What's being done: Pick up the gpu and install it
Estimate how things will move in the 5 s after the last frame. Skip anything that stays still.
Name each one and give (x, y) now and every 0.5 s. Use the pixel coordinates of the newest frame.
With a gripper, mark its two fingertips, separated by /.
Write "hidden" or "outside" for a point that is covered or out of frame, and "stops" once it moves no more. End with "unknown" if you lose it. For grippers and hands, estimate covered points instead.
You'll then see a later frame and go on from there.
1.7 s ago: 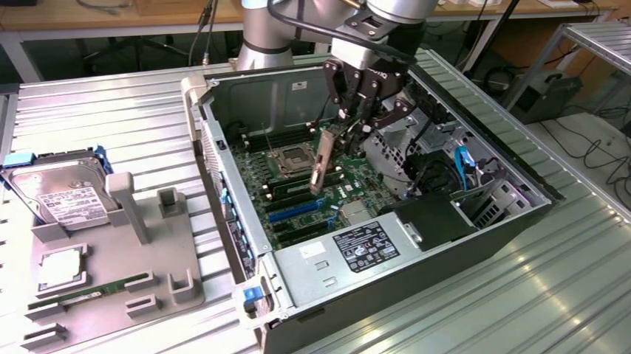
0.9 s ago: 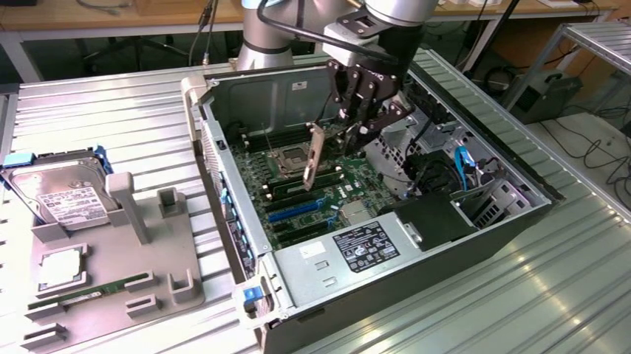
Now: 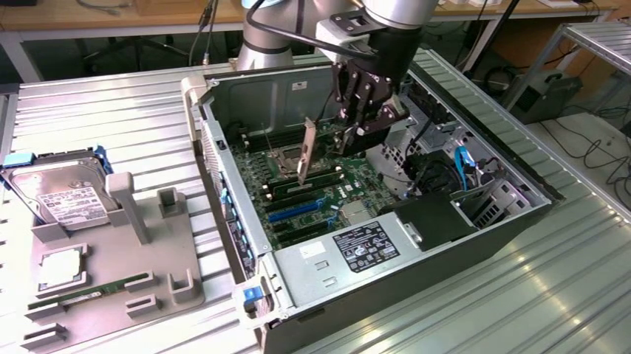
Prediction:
graphics card with metal bracket: (346, 138) (346, 138) (345, 138) (345, 138) (344, 138) (342, 140) (340, 141) (336, 143) (334, 144) stops
gripper: (347, 134)/(354, 141) (347, 134)/(353, 142) (347, 135)/(352, 142) (347, 135)/(352, 142) (346, 135)/(351, 143) (344, 136)/(349, 144) (341, 138)/(346, 145) (338, 139)/(343, 147) (335, 141)/(340, 149) (333, 143)/(338, 151) (331, 144)/(336, 152)

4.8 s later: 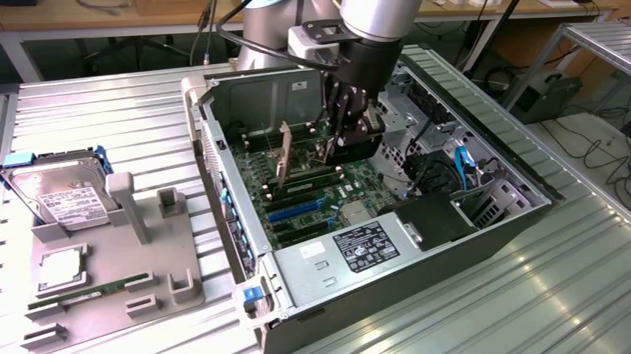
graphics card with metal bracket: (331, 147) (328, 149) (327, 150) (325, 151) (325, 152) (324, 153) (323, 155) (321, 157) (319, 158) stops
gripper: (332, 143)/(337, 151) (330, 145)/(335, 153) (328, 147)/(333, 155) (327, 149)/(332, 157) (326, 150)/(331, 158) (325, 150)/(330, 159) (325, 152)/(329, 161) (324, 154)/(328, 162) (321, 155)/(326, 163) stops

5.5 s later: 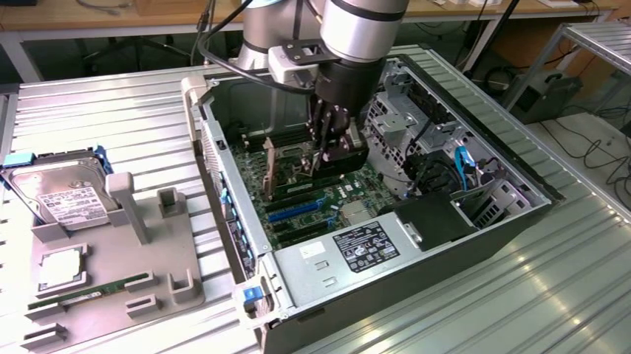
graphics card with metal bracket: (317, 161) (317, 163) (316, 164) (315, 165) (314, 167) (313, 168) (313, 169) (313, 170) (312, 171) (311, 171) (307, 173)
gripper: (318, 157)/(323, 166) (318, 158)/(322, 166) (316, 159)/(321, 167) (315, 161)/(320, 169) (314, 162)/(318, 170) (313, 164)/(317, 172) stops

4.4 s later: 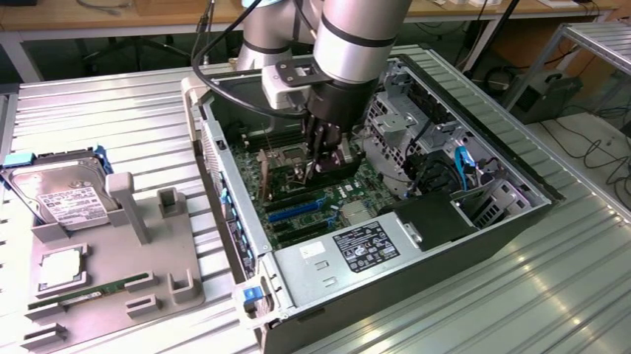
graphics card with metal bracket: (312, 171) (308, 172) (305, 174) (303, 176) (303, 178) (301, 182) (300, 184) (299, 187) (299, 191) stops
gripper: (312, 166)/(316, 175) (310, 167)/(314, 175) (306, 169)/(310, 177) (305, 172)/(309, 180) (304, 176)/(308, 184) (303, 179)/(307, 188) (301, 181)/(305, 190) (301, 185)/(305, 194) stops

